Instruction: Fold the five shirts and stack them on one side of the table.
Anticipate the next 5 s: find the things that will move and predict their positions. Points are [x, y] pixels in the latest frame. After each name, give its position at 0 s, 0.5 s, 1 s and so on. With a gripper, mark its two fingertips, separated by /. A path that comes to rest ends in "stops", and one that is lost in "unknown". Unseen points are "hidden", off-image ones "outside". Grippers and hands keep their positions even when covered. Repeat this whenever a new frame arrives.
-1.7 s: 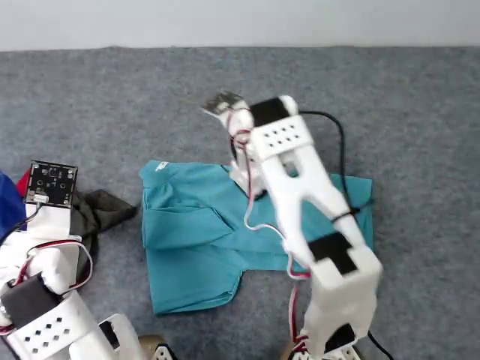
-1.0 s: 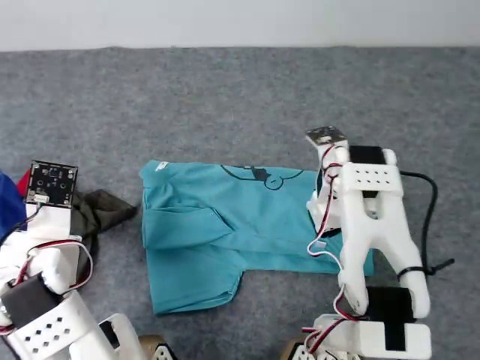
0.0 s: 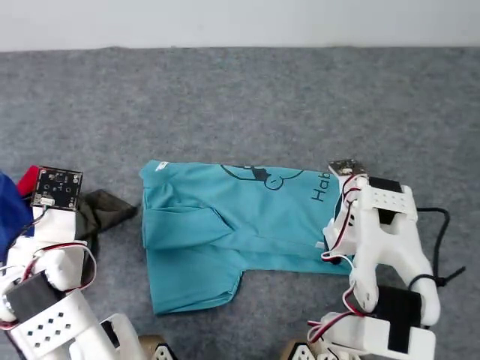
right gripper: [337, 237]/[343, 235] [355, 228]/[362, 226] [354, 225]/[361, 223] [338, 226]/[346, 223] [323, 227]/[331, 223] [320, 223]/[328, 220] [317, 231]/[324, 228] [317, 237]/[324, 234] [317, 244]/[323, 241] [325, 236]/[333, 233] [344, 248]/[351, 245]

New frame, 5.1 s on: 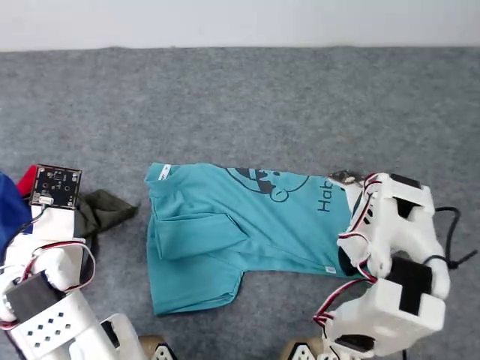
left gripper: [64, 236]/[73, 237] [57, 235]/[66, 236] [37, 249]/[47, 250] [25, 257]/[35, 257] [25, 257]/[35, 257] [21, 254]/[30, 254] stops
right gripper: [348, 251]/[355, 248] [324, 230]/[331, 227] [276, 228]/[283, 224] [253, 214]/[259, 210] [240, 237]/[246, 232] [227, 211]/[233, 206] [186, 209]/[192, 203] [168, 220]/[173, 215] [150, 232]/[155, 227] [140, 209]/[145, 205] [147, 218]/[152, 213]

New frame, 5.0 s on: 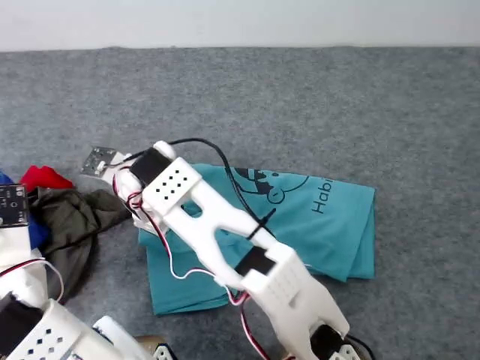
left gripper: [21, 253]/[30, 253] [20, 252]/[29, 252] [21, 253]/[30, 253] [27, 257]/[36, 257] stops
right gripper: [147, 218]/[152, 213] [211, 218]/[218, 212] [293, 244]/[301, 239] [308, 243]/[317, 238] [309, 252]/[321, 245] [322, 258]/[334, 251] [322, 261]/[333, 254] [332, 260]/[341, 255] [339, 258]/[345, 254] [343, 255]/[350, 252] [355, 251]/[363, 247]

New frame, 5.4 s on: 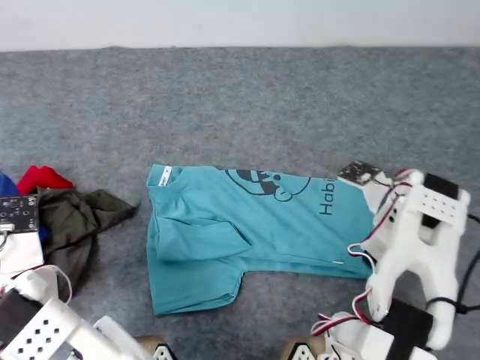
right gripper: [365, 247]/[373, 243] [290, 235]/[300, 229] [233, 238]/[243, 229] [203, 229]/[214, 220] [179, 218]/[189, 209] [187, 232]/[194, 226] [188, 229]/[193, 224] [199, 216]/[205, 211] [210, 204]/[216, 199] [203, 202]/[210, 196] [185, 209]/[192, 201]

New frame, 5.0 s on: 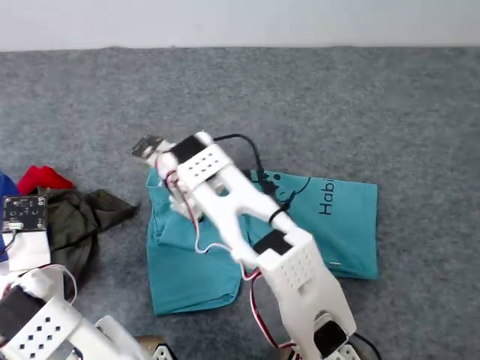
teal T-shirt: [248, 230] [248, 230] [248, 230] [248, 230] [248, 232] [248, 234] [255, 227] [259, 223] stops
left gripper: [37, 259]/[46, 259] [21, 274]/[30, 273] [9, 287]/[17, 284] stops
right gripper: [185, 209]/[192, 201] [177, 238]/[184, 228] [169, 269]/[175, 257] [159, 309]/[163, 295] [161, 307]/[165, 297] [163, 305]/[166, 299] [173, 267]/[176, 261] [189, 241]/[193, 236] [194, 227]/[200, 222] [194, 206]/[202, 197] [173, 219]/[181, 210]

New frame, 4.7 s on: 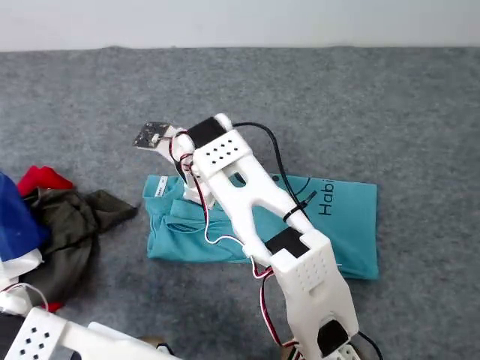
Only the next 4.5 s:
teal T-shirt: [262, 222] [262, 222] [262, 222] [262, 222] [262, 222] [262, 222] [262, 222] [262, 222] [290, 224] [318, 226]
left gripper: [9, 288]/[17, 285] [9, 288]/[17, 285] [9, 288]/[17, 285] [9, 288]/[17, 285] [10, 286]/[18, 284] [13, 279]/[21, 277] stops
right gripper: [194, 197]/[203, 187] [159, 234]/[166, 224] [184, 207]/[190, 201] [208, 192]/[215, 186] [246, 184]/[254, 178] [335, 202]/[346, 201] [343, 220]/[359, 219] [347, 223]/[355, 223] [374, 216]/[381, 215] [400, 208]/[407, 207]

